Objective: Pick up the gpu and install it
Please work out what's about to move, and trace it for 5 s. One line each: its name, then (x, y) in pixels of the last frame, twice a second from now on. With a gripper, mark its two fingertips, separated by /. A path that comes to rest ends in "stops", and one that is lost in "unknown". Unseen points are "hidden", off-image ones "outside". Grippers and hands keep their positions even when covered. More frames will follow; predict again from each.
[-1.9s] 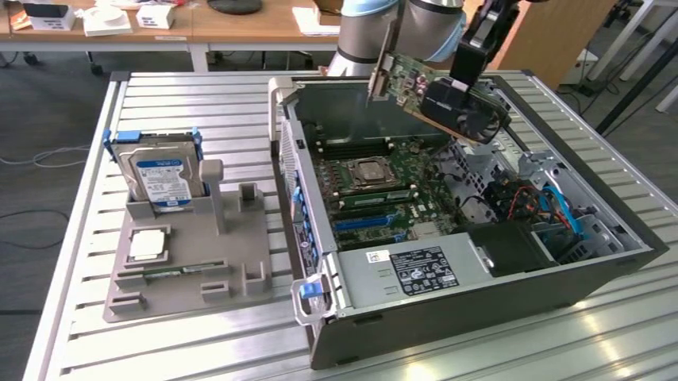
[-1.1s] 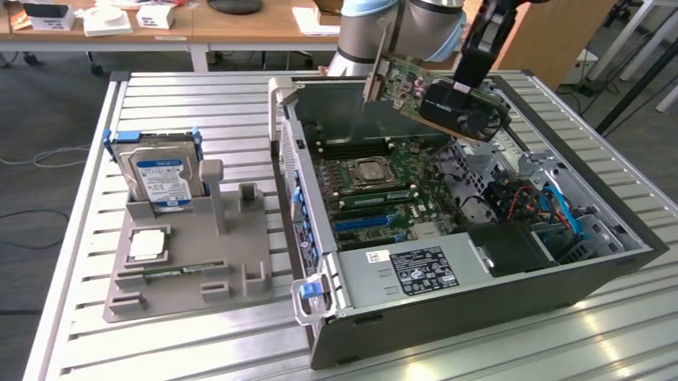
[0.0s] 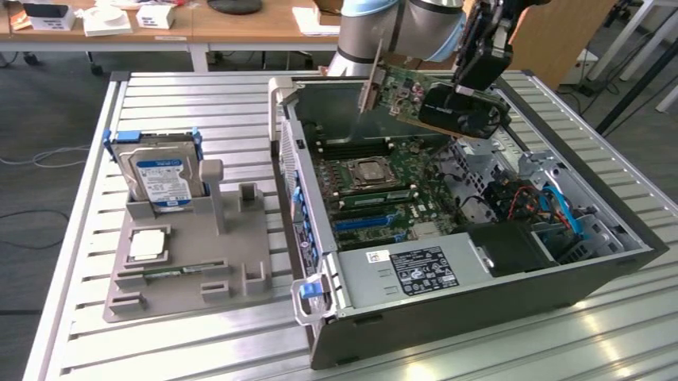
green graphics card with black cooler: (433, 101) (433, 102) (432, 104) (432, 106) (431, 107) (431, 109) (431, 110) (431, 111) stops

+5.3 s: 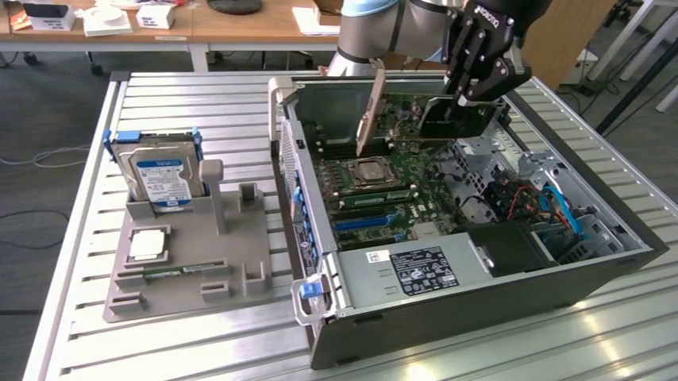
green graphics card with black cooler: (429, 116) (426, 125) (424, 129) (424, 131) (423, 134) (422, 137) (421, 140) (418, 144) (415, 149) (413, 153) (410, 158)
gripper: (444, 109)/(450, 118) (441, 117)/(447, 126) (439, 121)/(445, 131) (438, 122)/(444, 132) (438, 126)/(443, 135) (437, 128)/(442, 137) (434, 131)/(440, 140) (432, 135)/(438, 144) (430, 139)/(436, 148) (428, 144)/(433, 153) (426, 149)/(431, 158)

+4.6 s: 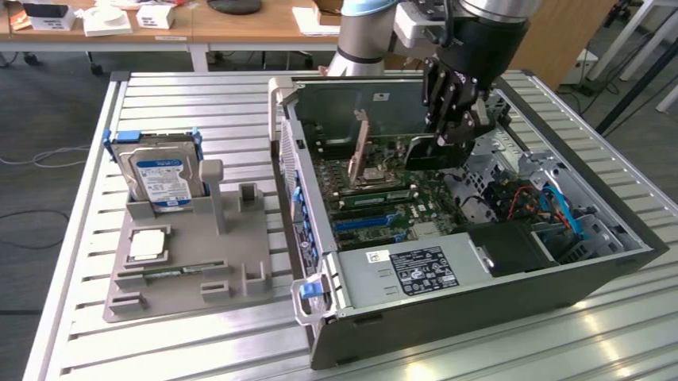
green graphics card with black cooler: (412, 153) (410, 159) (408, 164) (407, 168) (405, 172) (403, 176) (402, 180) (401, 182) stops
gripper: (428, 145)/(433, 154) (426, 150)/(431, 159) (423, 156)/(428, 165) (421, 162)/(426, 171) (419, 166)/(424, 175) (417, 171)/(422, 180) (417, 172)/(421, 181) (415, 174)/(419, 183) stops

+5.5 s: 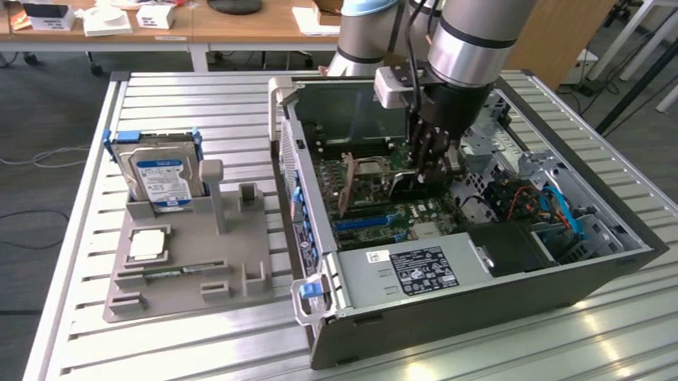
green graphics card with black cooler: (397, 187) (396, 188) (394, 189) (393, 191) (391, 192) (390, 193) (388, 194) (386, 195) (384, 196) stops
gripper: (411, 178)/(416, 187) (410, 179)/(415, 188) (408, 180)/(412, 189) (406, 182)/(411, 191) (405, 183)/(409, 192) (403, 184)/(407, 193) (402, 185)/(406, 194) (400, 185)/(404, 194) (397, 186)/(401, 195) stops

